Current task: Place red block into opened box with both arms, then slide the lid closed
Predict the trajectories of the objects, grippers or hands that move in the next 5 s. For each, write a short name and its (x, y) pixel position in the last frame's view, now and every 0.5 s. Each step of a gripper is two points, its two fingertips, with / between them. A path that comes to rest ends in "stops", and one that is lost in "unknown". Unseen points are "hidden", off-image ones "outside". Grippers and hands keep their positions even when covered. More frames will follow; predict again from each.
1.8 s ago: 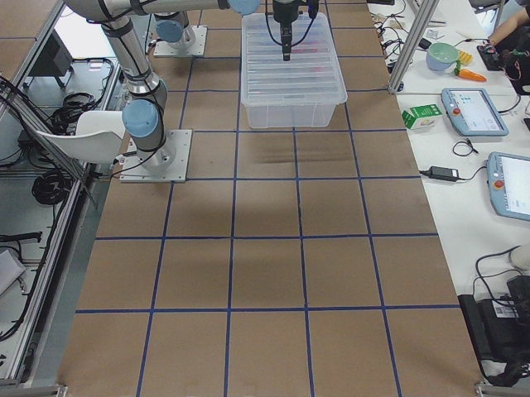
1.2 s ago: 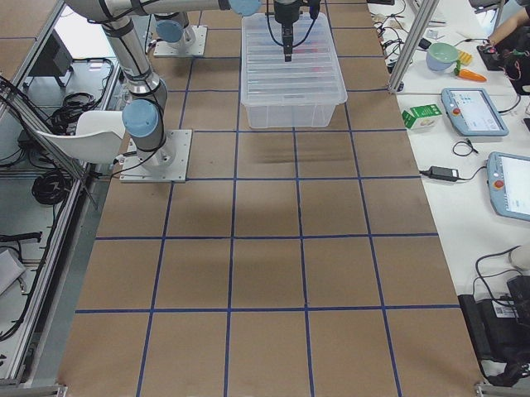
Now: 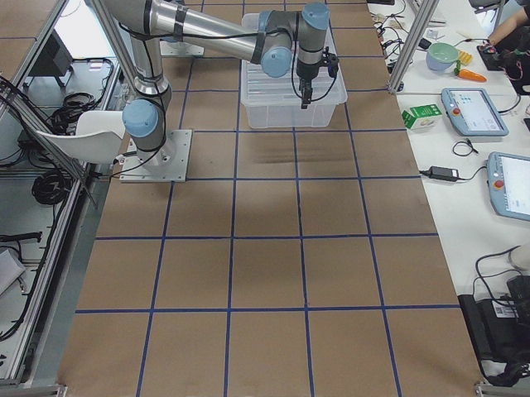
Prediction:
clear plastic box lid: (291, 56) (291, 56) (291, 58) (291, 61) (291, 63) (291, 66) (291, 71) (291, 77) (291, 83) (291, 87) (291, 90)
robot's left gripper: outside outside outside outside outside/(292, 3) (292, 7)/(291, 15) (290, 16)/(289, 24) (288, 20)/(288, 28) (288, 23)/(287, 30) (287, 25)/(287, 29) (295, 11)/(295, 14)
robot's right gripper: (302, 90)/(304, 107) (300, 98)/(302, 115) (301, 104)/(303, 120) (301, 107)/(304, 124) (302, 111)/(305, 128) (302, 115)/(306, 132) (303, 121)/(307, 138) (303, 127)/(307, 145) (302, 133)/(306, 151) (301, 140)/(305, 159) (301, 141)/(304, 160)

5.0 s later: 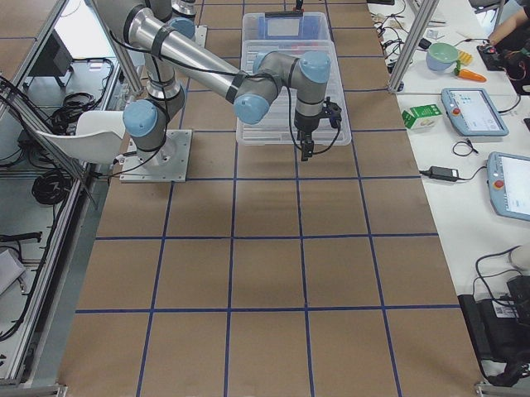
robot's left gripper: (294, 13)/(294, 16) outside (298, 1)/(298, 5) (291, 22)/(292, 26) (288, 35)/(288, 38) (287, 43)/(287, 47) (286, 49)/(287, 53) (286, 52)/(287, 56) (285, 54)/(285, 58) (285, 54)/(285, 58) (286, 50)/(287, 57)
robot's right gripper: (301, 141)/(304, 160) (301, 141)/(304, 161) (299, 128)/(303, 147) (287, 96)/(290, 116) (288, 78)/(290, 97) (289, 59)/(288, 76) stops

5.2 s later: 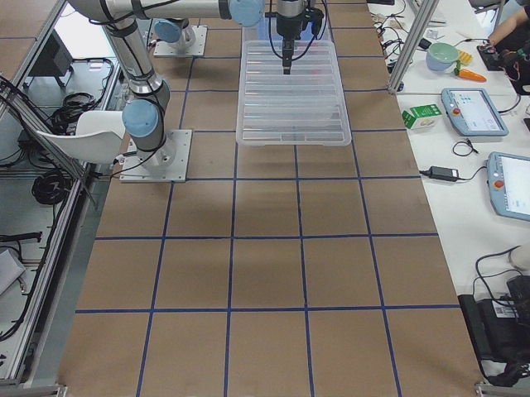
clear plastic box lid: (291, 90) (291, 90) (291, 90) (291, 90) (291, 90) (291, 90) (292, 85) (292, 78) (292, 71) (292, 66) (291, 60)
robot's left gripper: (288, 46)/(289, 54) (291, 29)/(292, 38) outside/(293, 10) outside outside stops
robot's right gripper: (289, 57)/(287, 74) (288, 57)/(287, 74) (288, 58)/(287, 74) (290, 64)/(290, 81) (286, 111)/(288, 132) (287, 144)/(288, 166) (288, 150)/(289, 171) (291, 140)/(292, 161) (292, 127)/(295, 147) (293, 116)/(294, 134) (293, 108)/(294, 126)

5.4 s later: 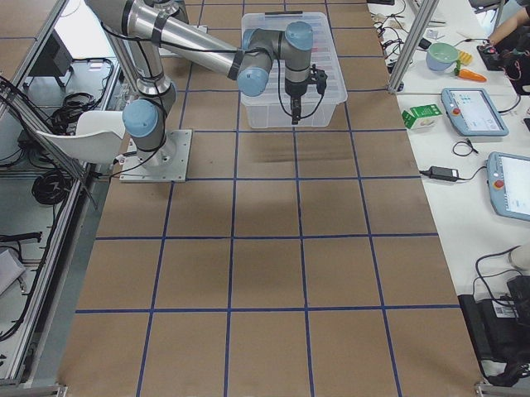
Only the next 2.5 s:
robot's right gripper: (294, 105)/(295, 123) (296, 104)/(298, 122) (292, 82)/(294, 99) (284, 58)/(285, 75) (282, 48)/(283, 65) (282, 48)/(283, 65)

